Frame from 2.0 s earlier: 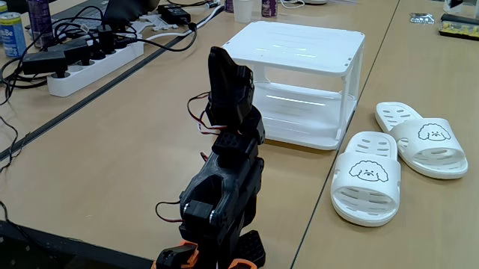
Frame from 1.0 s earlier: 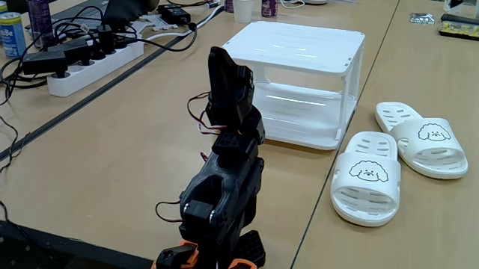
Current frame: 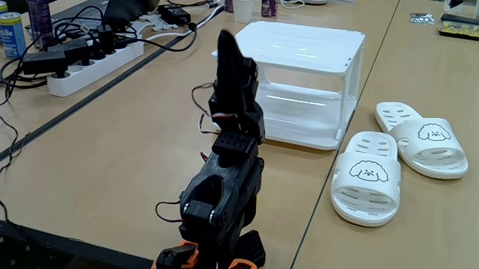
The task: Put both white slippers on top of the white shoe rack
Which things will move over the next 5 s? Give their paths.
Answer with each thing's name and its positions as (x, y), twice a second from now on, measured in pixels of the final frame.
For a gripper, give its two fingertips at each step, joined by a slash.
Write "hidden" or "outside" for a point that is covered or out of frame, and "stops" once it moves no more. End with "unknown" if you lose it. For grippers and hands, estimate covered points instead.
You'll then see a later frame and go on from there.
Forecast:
white slipper with dog drawing: (367, 179) (367, 179) (367, 179) (367, 179) (367, 179) (367, 179) (367, 179) (367, 179) (359, 174) (347, 168) (345, 168)
gripper: (226, 31)/(226, 30) (253, 7)/(253, 7) (319, 4)/(320, 4) (374, 41)/(374, 42) (391, 111)/(391, 112) (383, 155)/(377, 162) (360, 171)/(349, 183) (367, 174)/(353, 190) (359, 162)/(347, 178) (321, 150)/(311, 167) (335, 144)/(325, 162)

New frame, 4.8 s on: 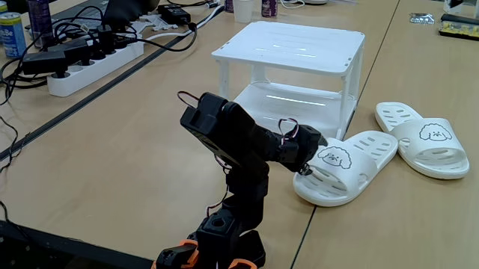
white slipper with dog drawing: (345, 168) (345, 167) (346, 166) (350, 152) (336, 93) (322, 35) (309, 15) (297, 20) (285, 25) (275, 29) (266, 31)
gripper: (327, 146)/(317, 164) (343, 148)/(332, 165) (344, 154)/(333, 171) (340, 135)/(339, 137) (363, 62)/(362, 63) outside outside (263, 1)/(262, 3) (273, 14)/(272, 16) (278, 14)/(276, 22) (264, 13)/(261, 22)

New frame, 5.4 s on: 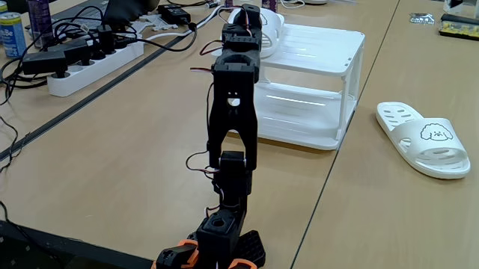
gripper: (250, 13)/(248, 22) (250, 14)/(248, 23) (250, 18)/(246, 31) (249, 19)/(246, 32) (267, 20)/(263, 34) (263, 36)/(260, 50) (248, 36)/(245, 49) (344, 26)/(340, 40) (418, 85)/(411, 98) (450, 120)/(442, 132) (457, 145)/(449, 156)

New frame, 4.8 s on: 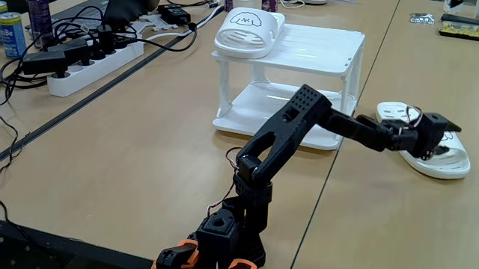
white slipper with dog drawing: (424, 141) (424, 141) (425, 143) (431, 152) (435, 158) (435, 159) stops
gripper: (461, 133)/(453, 144) (449, 151)/(448, 152) (434, 163)/(433, 163) (411, 168)/(411, 168) (374, 179)/(374, 179) (392, 137)/(391, 137) (414, 144)/(413, 144) (401, 179)/(401, 179) (408, 161)/(407, 161) (415, 137)/(413, 138) (384, 115)/(382, 117)

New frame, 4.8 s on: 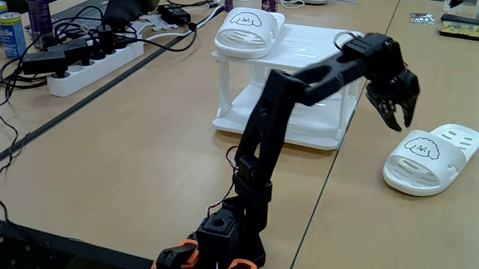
white slipper with dog drawing: (431, 160) (431, 160) (431, 160) (431, 160) (431, 160) (431, 158) (434, 150) (448, 85) (390, 13) (318, 3) (318, 13)
gripper: (409, 127)/(407, 128) (376, 126)/(373, 128) (389, 133)/(381, 143) (397, 145)/(388, 160) (426, 153)/(415, 167) (432, 142)/(423, 156) (429, 137)/(428, 139) (444, 73)/(443, 74) outside outside outside/(316, 1)

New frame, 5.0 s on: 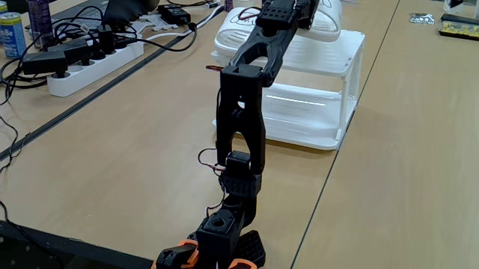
white slipper with dog drawing: (318, 13) (320, 16) (323, 22) (314, 29) (307, 35) (306, 39) stops
gripper: outside/(316, 1) (319, 4)/(318, 6) (324, 8)/(321, 16) (321, 12)/(316, 25) (308, 18)/(304, 31) (307, 30)/(302, 43) (321, 26)/(316, 39) (345, 36)/(339, 49) (333, 38)/(327, 51) (347, 33)/(343, 42) (351, 82)/(351, 83)

